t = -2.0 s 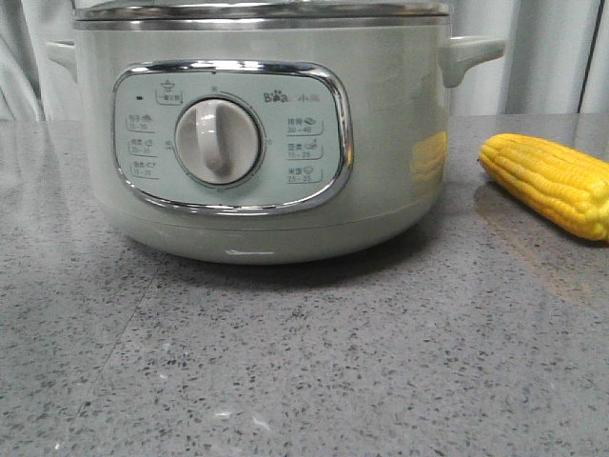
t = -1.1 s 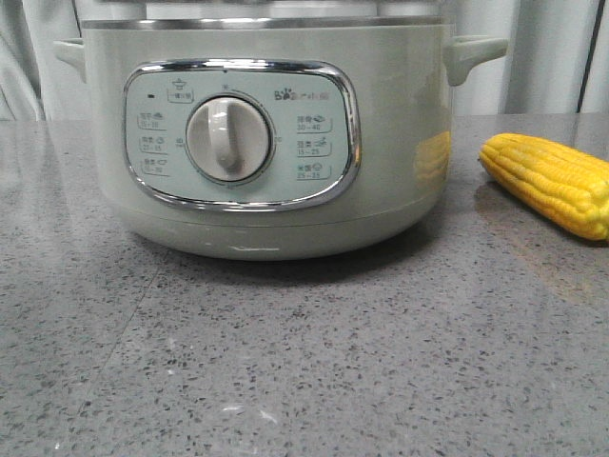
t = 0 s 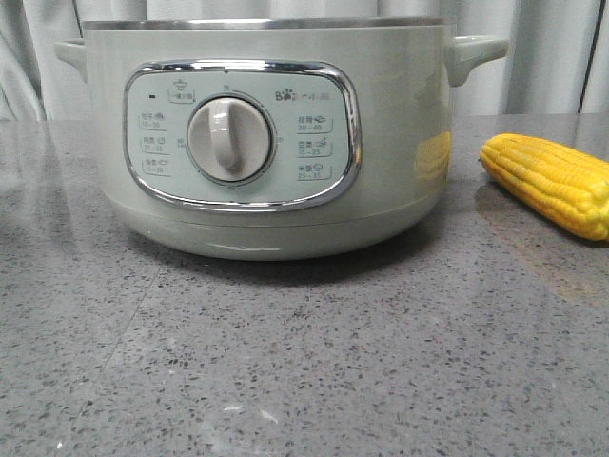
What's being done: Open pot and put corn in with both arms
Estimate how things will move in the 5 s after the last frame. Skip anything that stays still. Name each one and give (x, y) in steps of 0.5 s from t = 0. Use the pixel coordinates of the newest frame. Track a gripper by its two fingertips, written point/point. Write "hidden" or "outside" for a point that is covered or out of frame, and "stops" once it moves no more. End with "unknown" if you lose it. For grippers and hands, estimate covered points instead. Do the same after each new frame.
glass pot lid: hidden (19, 85) (31, 136) (39, 189) (41, 202) stops
yellow corn cob: (555, 184) (555, 184) (555, 184) (555, 184) (555, 184) (555, 184) (555, 184) (552, 183) (554, 181) (481, 130) (391, 69)
left gripper: outside outside outside (4, 139)/(0, 139) (6, 146)/(0, 146) (5, 110)/(0, 110) outside outside outside outside outside
right gripper: outside outside outside outside outside outside outside (547, 203)/(607, 187) (563, 205)/(607, 188) (486, 153)/(534, 139) (386, 88)/(445, 77)

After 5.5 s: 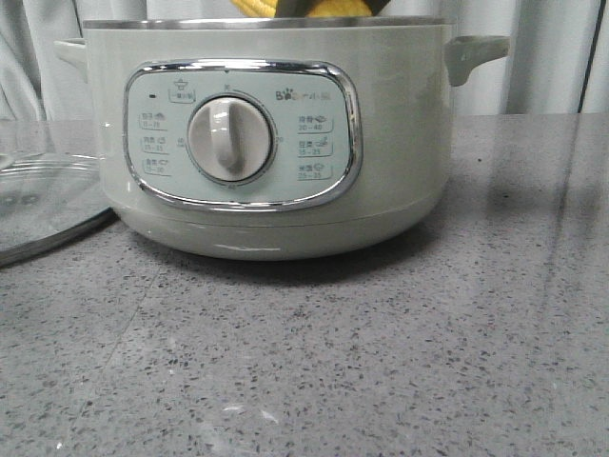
right gripper: (287, 25)/(358, 17) (280, 17)/(351, 18) (280, 17)/(346, 21) (281, 17)/(345, 21) outside outside outside outside outside outside outside

